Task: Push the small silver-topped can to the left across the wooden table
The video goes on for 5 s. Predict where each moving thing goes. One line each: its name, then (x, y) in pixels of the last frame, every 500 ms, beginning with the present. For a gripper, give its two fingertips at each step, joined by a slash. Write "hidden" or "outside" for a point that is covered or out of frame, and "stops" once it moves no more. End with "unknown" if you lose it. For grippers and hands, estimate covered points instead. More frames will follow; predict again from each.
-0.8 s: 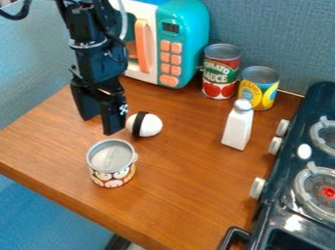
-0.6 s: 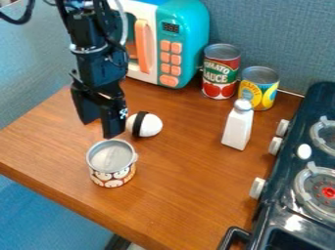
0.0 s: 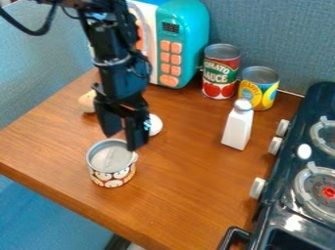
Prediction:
small silver-topped can: (112, 163) (112, 163) (112, 163) (108, 161) (88, 151) (68, 144) (67, 144) stops
black robot gripper: (114, 133)/(137, 148) (139, 155)/(163, 172) (139, 166)/(164, 183) (135, 173)/(160, 189) (114, 166)/(139, 182) (95, 152)/(119, 162) (99, 145)/(122, 156) (102, 139)/(125, 149) (135, 117)/(158, 129) (152, 110)/(177, 124) (152, 111)/(178, 126)

